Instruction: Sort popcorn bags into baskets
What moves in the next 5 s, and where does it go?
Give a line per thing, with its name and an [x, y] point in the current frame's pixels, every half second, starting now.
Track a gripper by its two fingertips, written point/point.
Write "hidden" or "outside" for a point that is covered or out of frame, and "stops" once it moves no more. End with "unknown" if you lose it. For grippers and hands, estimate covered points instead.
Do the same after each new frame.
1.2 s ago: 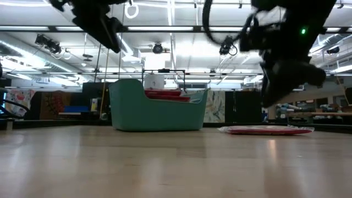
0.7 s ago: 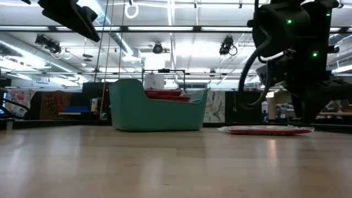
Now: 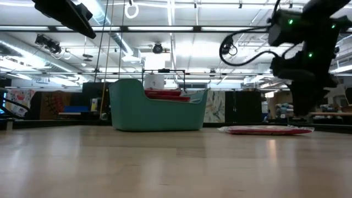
red popcorn bag: [266, 130] [264, 130] [262, 129] [260, 126] [238, 105] [202, 58] [148, 33] [127, 42] [148, 81] [158, 89] [160, 90]
robot's left gripper: [94, 37]/[88, 32] [94, 37]/[87, 33] [93, 39]/[86, 34] [92, 39]/[85, 35] [92, 39]/[85, 35] [94, 38]/[87, 33] [92, 22]/[85, 15] [86, 10]/[80, 3] [86, 11]/[79, 3] [90, 9]/[84, 1] [91, 4]/outside
robot's right gripper: [296, 115]/[303, 115] [288, 122]/[295, 123] [285, 134]/[292, 135] [286, 135]/[286, 135] [247, 88]/[247, 89] [195, 25]/[195, 25] [151, 7]/[151, 7] [135, 12]/[135, 12] [159, 70]/[159, 70] [179, 80]/[180, 80] [189, 70]/[192, 70]

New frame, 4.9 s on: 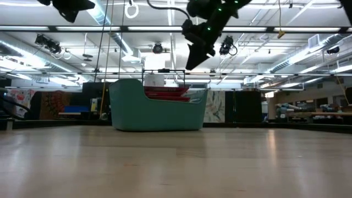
robot's left gripper: [94, 6]/outside [83, 10]/[76, 1] [83, 23]/[77, 17] [85, 29]/[80, 23] [84, 26]/[81, 22] stops
robot's right gripper: [187, 68]/[189, 69] [208, 64]/[211, 66] [240, 58]/[242, 62] [257, 54]/[259, 58] [270, 53]/[270, 54] [269, 57]/[269, 58] stops

